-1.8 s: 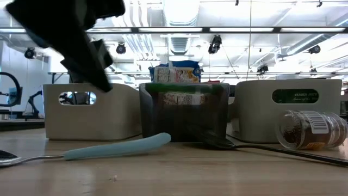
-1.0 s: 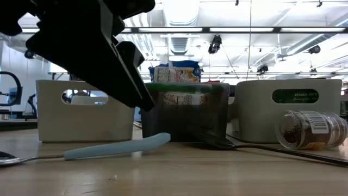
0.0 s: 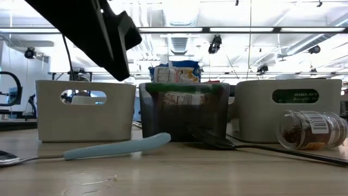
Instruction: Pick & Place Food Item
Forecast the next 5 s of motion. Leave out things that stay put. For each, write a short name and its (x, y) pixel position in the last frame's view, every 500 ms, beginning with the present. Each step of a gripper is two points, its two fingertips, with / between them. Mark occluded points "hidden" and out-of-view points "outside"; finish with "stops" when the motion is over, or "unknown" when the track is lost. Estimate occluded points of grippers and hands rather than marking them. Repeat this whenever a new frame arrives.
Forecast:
spoon with light blue handle: (84, 151) (84, 151) (85, 152) (67, 150) (65, 54) (78, 23) (82, 56) (83, 101) hidden hidden hidden
robot's left gripper: (125, 78)/(108, 64) (125, 140)/(114, 139) (115, 166)/(102, 177) (100, 163)/(98, 164) (98, 56)/(95, 53) (95, 8)/(93, 7) (102, 74)/(100, 74) (95, 111)/(93, 112) (91, 124)/(89, 125) (97, 124)/(80, 128) (112, 112)/(86, 118)

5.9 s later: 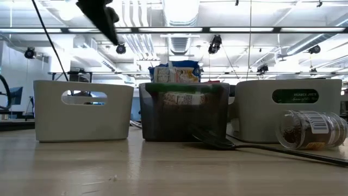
robot's left gripper: (117, 46)/(112, 40) (144, 67)/(142, 66) (155, 98)/(152, 99) (155, 110)/(151, 111) (153, 114)/(151, 115) (149, 123)/(149, 124) (153, 127)/(152, 127) (152, 127)/(152, 127) stops

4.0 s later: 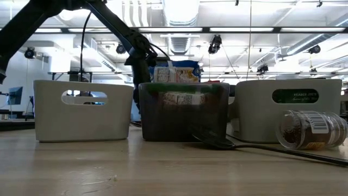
spoon with dark handle: (150, 125) (150, 125) (150, 125) (150, 125) (150, 125) (150, 125) (150, 125) (150, 125) (150, 124) (149, 122) (148, 114)
robot's left gripper: (150, 125)/(150, 125) (150, 125)/(150, 125) (150, 126)/(150, 125) (150, 125)/(150, 125) (150, 125)/(150, 125) (148, 126)/(148, 125) (158, 119)/(159, 119) (160, 121)/(162, 121) (158, 125)/(160, 125) (152, 125)/(152, 125) (153, 116)/(153, 116)

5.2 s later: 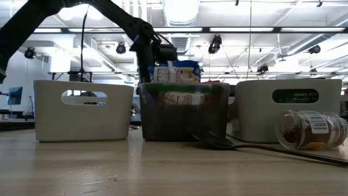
white plastic bin: (83, 111) (83, 111) (83, 111) (83, 111) (80, 111) (62, 111) stops
spoon with dark handle: (148, 109) (136, 76) (94, 68) (91, 83) (90, 95) hidden hidden hidden hidden hidden hidden
robot's left gripper: (152, 111)/(152, 111) (142, 77)/(142, 77) (95, 71)/(95, 71) (90, 87)/(90, 87) (87, 107)/(87, 107) (80, 113)/(80, 113) (80, 113)/(80, 113) (83, 113)/(74, 113) (104, 89)/(89, 88) (135, 70)/(131, 67) (140, 92)/(140, 91)

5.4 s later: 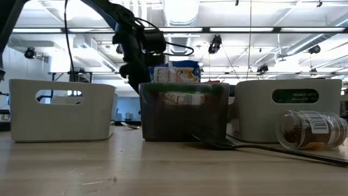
spoon with mint green handle: (147, 126) (147, 126) (147, 126) (148, 123) (149, 120) (143, 102) (118, 82) (79, 75) (72, 89) (68, 101) hidden
robot's left gripper: (150, 102)/(148, 102) (153, 118)/(152, 118) (150, 127)/(149, 128) (149, 128)/(149, 128) (150, 122)/(150, 122) (141, 103)/(141, 103) (126, 74)/(125, 74) (80, 79)/(79, 78) (75, 94)/(73, 94) (75, 109)/(72, 109) (73, 119)/(71, 120)

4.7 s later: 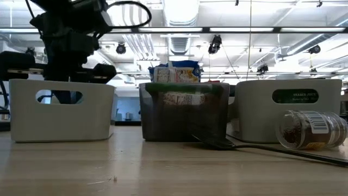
white plastic bin: (63, 111) (63, 110) (64, 110) (64, 110) (64, 110) (72, 109) (78, 111) stops
robot's left gripper: (76, 112)/(74, 112) (73, 121)/(71, 121) (75, 121)/(69, 121) (76, 121)/(69, 121) (76, 121)/(69, 121) (82, 120)/(63, 121) (109, 85)/(89, 82) (122, 33)/(120, 11) (110, 24)/outside (92, 27)/(84, 3) (86, 18)/outside
robot's right gripper: outside outside outside outside outside outside outside outside (274, 1)/(285, 29) (262, 34)/(307, 40) (250, 79)/(298, 80)

